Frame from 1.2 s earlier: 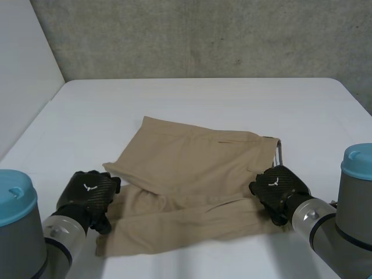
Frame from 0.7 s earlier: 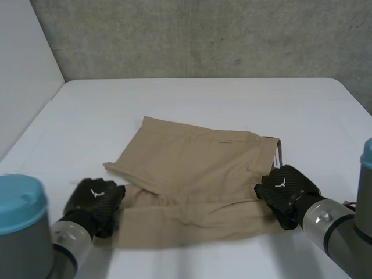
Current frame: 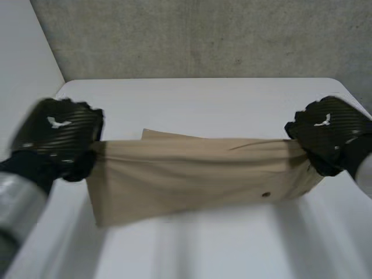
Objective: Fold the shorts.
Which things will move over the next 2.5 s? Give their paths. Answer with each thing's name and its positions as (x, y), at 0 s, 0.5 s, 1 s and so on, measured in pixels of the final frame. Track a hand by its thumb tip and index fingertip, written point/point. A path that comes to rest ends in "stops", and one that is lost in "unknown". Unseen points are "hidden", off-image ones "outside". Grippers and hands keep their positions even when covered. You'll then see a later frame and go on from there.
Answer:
khaki shorts: (199, 176) (209, 170) (213, 166) (220, 169) (233, 174) (208, 184)
left robot hand: (85, 169)/(99, 131) (138, 127)/(149, 91) (139, 148)/(147, 97) (132, 171)/(138, 112) (130, 174)/(135, 115) (138, 138)/(144, 74)
right robot hand: (319, 169)/(289, 131) (287, 141)/(268, 105) (286, 177)/(270, 133) (293, 189)/(276, 150) (298, 152)/(280, 124) (206, 171)/(175, 119)

